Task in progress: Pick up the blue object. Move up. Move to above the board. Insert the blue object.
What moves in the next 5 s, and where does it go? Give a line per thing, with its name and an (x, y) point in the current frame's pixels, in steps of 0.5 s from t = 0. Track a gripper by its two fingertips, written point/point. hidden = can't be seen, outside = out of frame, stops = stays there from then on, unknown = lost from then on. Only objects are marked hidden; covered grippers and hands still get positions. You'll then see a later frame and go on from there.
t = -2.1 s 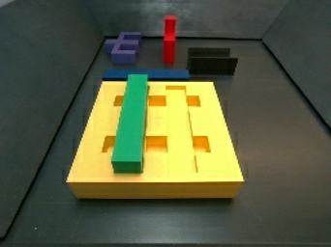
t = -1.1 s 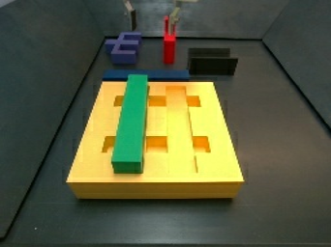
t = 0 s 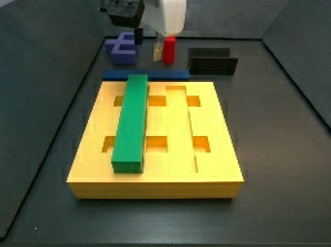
long blue rectangular block: (146, 78) (146, 78) (146, 78) (146, 78) (146, 77) (145, 75) (144, 75) (147, 73) (150, 70) hidden hidden
robot gripper: (138, 45)/(157, 61) (139, 56)/(147, 75) (140, 61)/(144, 79) (141, 66)/(142, 83) (141, 70)/(140, 83) (140, 73)/(139, 81) (139, 72)/(138, 81) (143, 71)/(142, 79) (145, 67)/(145, 75) outside outside

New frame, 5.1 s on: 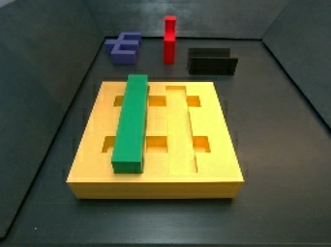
long blue rectangular block: hidden hidden hidden hidden hidden (159, 1) (184, 19) (194, 63) (183, 98) (180, 117) (180, 119)
robot gripper: outside outside outside outside outside outside (169, 18)/(209, 15) (174, 59)/(210, 59) (166, 98)/(198, 97) (164, 119)/(195, 118) (164, 121)/(195, 120)

